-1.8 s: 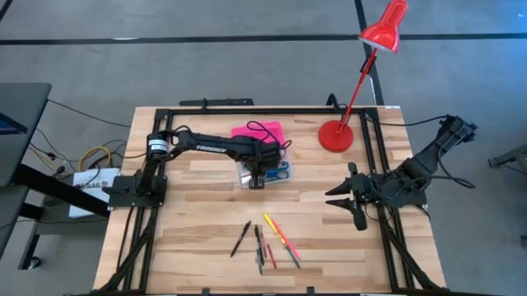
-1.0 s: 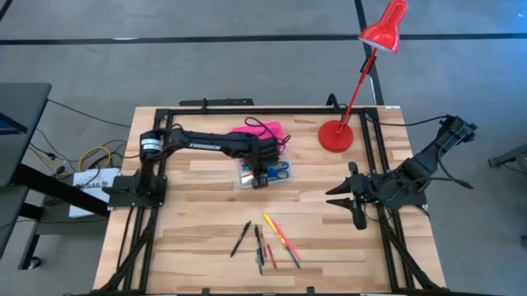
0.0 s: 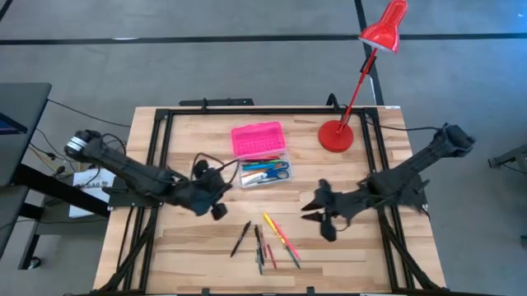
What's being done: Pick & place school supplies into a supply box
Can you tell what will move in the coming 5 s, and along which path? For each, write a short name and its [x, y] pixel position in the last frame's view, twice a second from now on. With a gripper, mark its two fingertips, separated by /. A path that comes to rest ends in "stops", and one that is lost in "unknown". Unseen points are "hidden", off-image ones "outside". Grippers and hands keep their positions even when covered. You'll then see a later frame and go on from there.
yellow pen: [274, 229] [274, 229] [274, 229] hidden hidden hidden hidden hidden hidden [288, 209] hidden
robot's left gripper: [233, 185]/[233, 185] [214, 193]/[214, 194] [211, 197]/[211, 198] [210, 192]/[210, 192] stops
robot's right gripper: [303, 216]/[303, 210] [279, 229]/[279, 223] [268, 225]/[268, 219] [267, 227]/[266, 222] [261, 224]/[260, 220] [266, 232]/[265, 228] [271, 222]/[270, 219] [279, 216]/[279, 212] [290, 209]/[290, 206] [289, 204]/[288, 200] [300, 214]/[299, 211]

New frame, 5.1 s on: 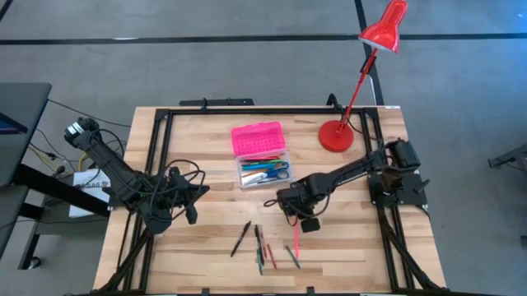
yellow pen: hidden hidden hidden hidden [296, 205] hidden hidden hidden [271, 178] [267, 179] [264, 181]
robot's right gripper: [299, 215]/[298, 212] [294, 211]/[293, 207] [290, 206]/[290, 202] [292, 207]/[291, 203] [296, 207]/[296, 203] [295, 203]/[295, 202] [292, 200]/[292, 199] [276, 184]/[276, 183] [267, 169]/[267, 168] [264, 173]/[264, 171] [264, 175]/[264, 170]

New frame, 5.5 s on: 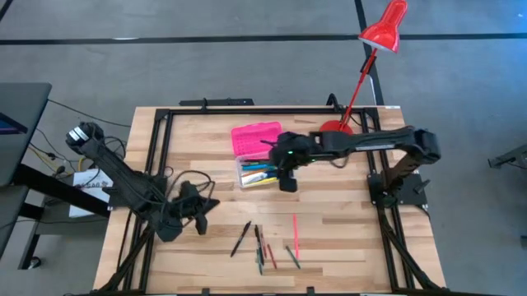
black pen: [240, 238] [240, 238] [240, 238] [240, 238] [240, 238] [240, 238] [240, 238] [240, 238] [240, 238] [239, 236] [236, 226]
robot's left gripper: [219, 200]/[219, 201] [237, 230]/[237, 230] [244, 232]/[244, 234] [240, 226]/[244, 232] [242, 231]/[246, 238] [240, 226]/[244, 234] [243, 230]/[246, 237] [238, 232]/[241, 239] [233, 226]/[235, 233] [232, 227]/[233, 228] [231, 219]/[231, 219]
robot's right gripper: [269, 173]/[268, 167] [297, 165]/[297, 158] [330, 169]/[329, 161] [338, 170]/[338, 162] [338, 169]/[338, 162] [338, 169]/[338, 162] [338, 169]/[338, 162] [338, 170]/[338, 162] stops

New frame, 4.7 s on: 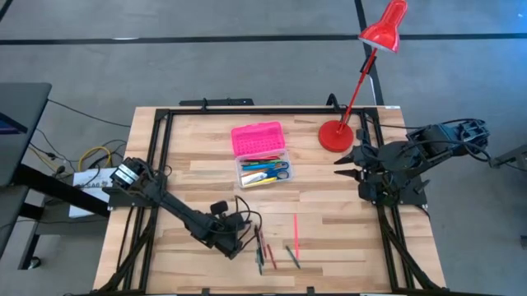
black pen: [238, 234] [235, 221] hidden hidden [260, 179] stops
robot's left gripper: [231, 223]/[231, 225] [231, 212]/[231, 213] [249, 193]/[249, 194] [260, 169]/[260, 169] [263, 164]/[264, 166] [263, 167]/[265, 173] [254, 172]/[257, 179] [236, 193]/[241, 200] [225, 208]/[229, 214] [224, 208]/[228, 214] [224, 204]/[229, 210]
robot's right gripper: [335, 172]/[335, 164] [335, 172]/[335, 164] [335, 172]/[335, 164] [335, 171]/[335, 164] [333, 171]/[333, 163] [329, 174]/[329, 166] [303, 210]/[300, 204] [305, 230]/[300, 227] [294, 235]/[289, 231] [297, 236]/[292, 233] [299, 233]/[295, 229]

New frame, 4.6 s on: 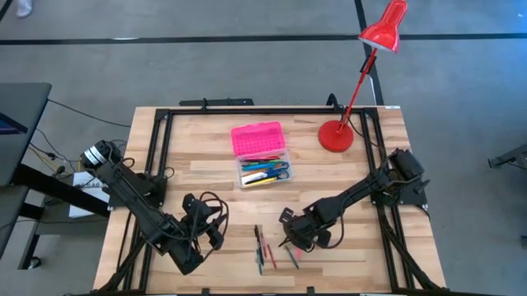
pink pencil: [297, 236] [299, 234] [301, 230] [300, 225] [299, 225] [296, 213] [282, 178] [272, 169] [269, 170] [267, 175] [267, 176]
green crayon: [292, 257] [286, 259] [275, 263] stops
robot's left gripper: [224, 208]/[228, 213] [225, 203]/[230, 209] [224, 203]/[229, 209] [221, 201]/[226, 207] [218, 197]/[223, 203] [217, 195]/[222, 201] [216, 194]/[221, 200] [217, 193]/[221, 199] [217, 194]/[221, 200] [217, 196]/[222, 203] [227, 213]/[231, 220]
robot's right gripper: [299, 235]/[294, 232] [300, 231]/[296, 228] [302, 226]/[302, 226] [300, 224]/[300, 223] [299, 224]/[299, 224] [294, 218]/[294, 218] [281, 179]/[281, 179] [267, 171]/[267, 171] [271, 173]/[271, 171] [274, 176]/[273, 170] [282, 197]/[280, 192]

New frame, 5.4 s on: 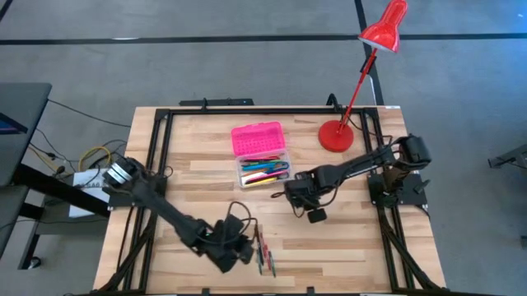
black pen: [259, 244] [259, 244] [259, 244] [259, 244] [258, 244] [253, 241] [247, 236] [242, 230] [238, 226] stops
green crayon: [259, 262] [259, 262] [259, 262] [259, 262] [257, 263] [246, 265] [232, 273] [219, 281] [210, 285] stops
robot's left gripper: [248, 237]/[253, 241] [252, 233]/[258, 234] [251, 226]/[257, 228] [253, 231]/[259, 233] [250, 232]/[256, 235] [246, 225]/[252, 228] [245, 220]/[246, 221] [246, 218]/[246, 220] [240, 220]/[241, 225] [234, 225]/[235, 229] [237, 225]/[238, 225]
robot's right gripper: [303, 205]/[301, 200] [317, 207]/[315, 202] [318, 200]/[317, 194] [317, 200]/[316, 195] [319, 204]/[317, 198] stops

